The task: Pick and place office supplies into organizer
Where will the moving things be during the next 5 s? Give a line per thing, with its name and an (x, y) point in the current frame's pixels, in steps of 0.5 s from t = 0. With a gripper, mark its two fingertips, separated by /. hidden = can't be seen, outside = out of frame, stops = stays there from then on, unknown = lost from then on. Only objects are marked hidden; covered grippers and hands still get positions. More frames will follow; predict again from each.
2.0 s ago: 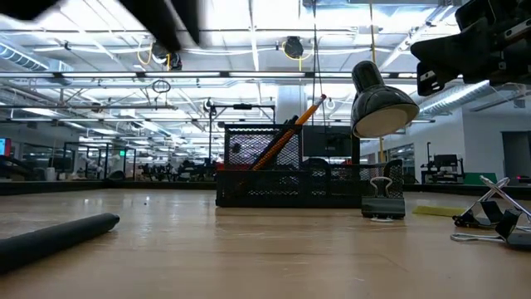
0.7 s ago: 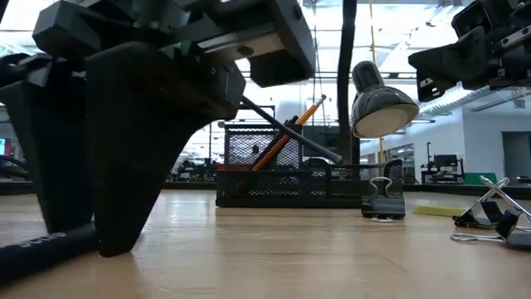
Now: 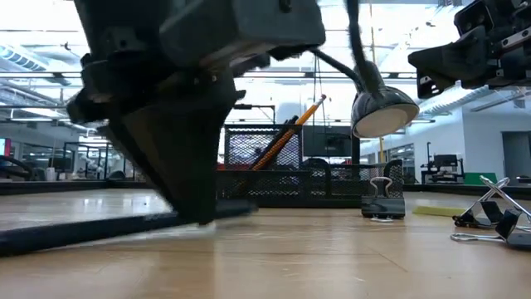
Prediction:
black pen: (124, 226) (140, 140) (155, 55) (199, 11) (272, 24) (290, 22) (300, 18) (280, 12) (270, 42) (272, 60) (274, 78)
robot's left gripper: (210, 214)/(216, 215) (293, 34)/(297, 32) outside (223, 21)/(224, 21) (293, 17)/(294, 17) (312, 18)/(312, 17) outside outside (272, 26)/(272, 26) (275, 53)/(275, 52) (280, 61)/(280, 60)
robot's right gripper: (411, 60)/(411, 60) (411, 55)/(411, 55) (412, 60)/(411, 60) (409, 58)/(408, 58) (408, 58)/(408, 59) (410, 70)/(410, 70) (420, 61)/(420, 61) (436, 46)/(435, 46) (427, 43)/(427, 43) (404, 54)/(403, 55) (394, 69)/(394, 69)

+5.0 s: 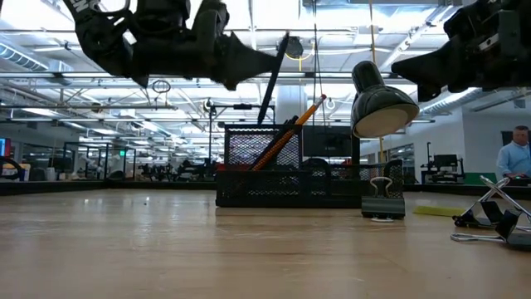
black pen: (274, 78) (272, 86) (271, 139) (263, 154) stops
robot's left gripper: (280, 61)/(280, 60) (280, 72)/(280, 71) (284, 126)/(285, 125) (283, 114)/(285, 108) (253, 60)/(248, 49) (188, 35)/(187, 35) (174, 75)/(172, 74) (174, 80)/(172, 79) (180, 44)/(180, 44) (181, 55)/(180, 54) (180, 81)/(180, 82)
robot's right gripper: (394, 69)/(394, 69) (393, 66)/(392, 67) (393, 66)/(393, 67) (393, 74)/(393, 74) (396, 97)/(396, 97) (385, 70)/(385, 70) (374, 94)/(366, 97) (347, 115)/(333, 118) (334, 78)/(323, 88) (331, 71)/(329, 89) (355, 156)/(350, 159)

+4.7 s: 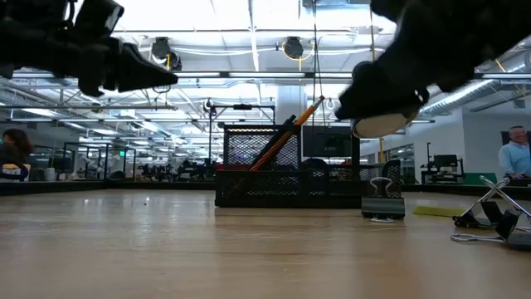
black binder clip: (383, 205) (382, 200) (382, 200) (383, 202) (381, 202) (357, 189) (321, 169) (285, 148) (276, 161) (271, 174) (269, 186)
robot's right gripper: (343, 102)/(340, 114) (382, 193)/(375, 193) (388, 202)/(382, 200) (380, 192)/(374, 192) (371, 186)/(370, 187) (356, 166)/(356, 166) (277, 108)/(277, 108) (285, 137)/(285, 137) (280, 147)/(280, 147) (269, 158)/(270, 158) (269, 137)/(273, 137)

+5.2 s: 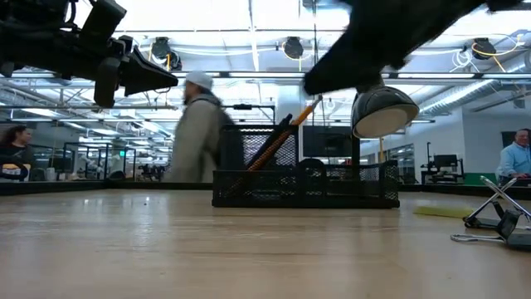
black pen: (261, 154) (261, 154) (261, 154) (261, 154) (261, 154) (261, 154) (261, 154) (261, 154) (261, 154) (261, 154) (272, 154)
black binder clip: (489, 215) (493, 214) (497, 213) (481, 198) (382, 122) (301, 94) (272, 80) (266, 91) (257, 118) (251, 130) (252, 141)
black mesh desk organizer: (299, 173) (299, 173) (299, 173) (299, 173) (299, 173) (299, 173) (299, 173) (299, 173) (299, 173) (299, 173) (313, 173)
orange pencil: (275, 145) (275, 145) (275, 145) (275, 145) (275, 145) (275, 145) (275, 145) (275, 145) (275, 145) (275, 145) (286, 146)
robot's right gripper: (308, 84)/(308, 90) (480, 92)/(453, 102) (520, 196)/(489, 189) (513, 206)/(493, 201) (401, 123)/(400, 123) (293, 78)/(293, 78) (273, 64)/(273, 64) (272, 80)/(272, 80) (263, 106)/(263, 106) (257, 121)/(257, 121) (260, 137)/(260, 137)

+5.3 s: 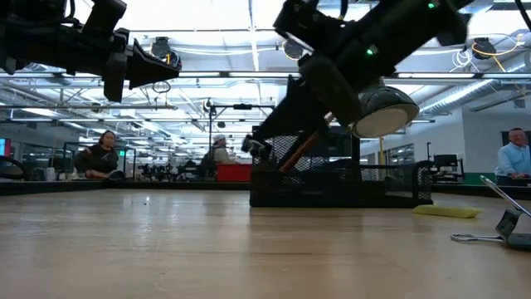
black binder clip: (257, 148) (270, 120) (288, 141) (306, 162) (317, 187) hidden hidden hidden hidden hidden hidden
black binder clip: (514, 228) (514, 228) (514, 228) (514, 228) (514, 228) (514, 228) (514, 228) (514, 228) (514, 228) (516, 229) (488, 209)
robot's right gripper: (265, 138)/(265, 138) (277, 109)/(277, 109) (309, 136)/(309, 136) (314, 156)/(314, 156) (313, 162)/(315, 159) (299, 103)/(302, 104) (414, 33)/(394, 51) (453, 59)/(423, 80) (471, 124)/(439, 139) (484, 165)/(449, 176) (510, 189)/(492, 195)

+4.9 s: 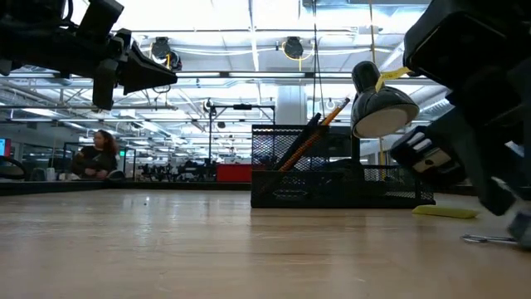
black binder clip: (522, 229) (395, 153) (351, 158) (313, 168) (281, 177) (285, 181) stops
robot's left gripper: (178, 78)/(178, 80) (178, 77)/(178, 79) (178, 77)/(178, 79) (179, 75)/(179, 77) (177, 69)/(177, 71) (175, 72)/(175, 73) (173, 72)/(174, 74) (159, 86)/(159, 87) (147, 75)/(147, 73) (7, 154)/(10, 153) outside
robot's right gripper: (514, 185)/(480, 197) (401, 137)/(401, 137) (286, 120)/(286, 120) (285, 149)/(285, 149) (281, 155)/(282, 151) (299, 30)/(298, 33) (360, 79)/(360, 79) (381, 63)/(381, 63) (377, 79)/(377, 79) (385, 73)/(385, 73) (382, 63)/(382, 63)

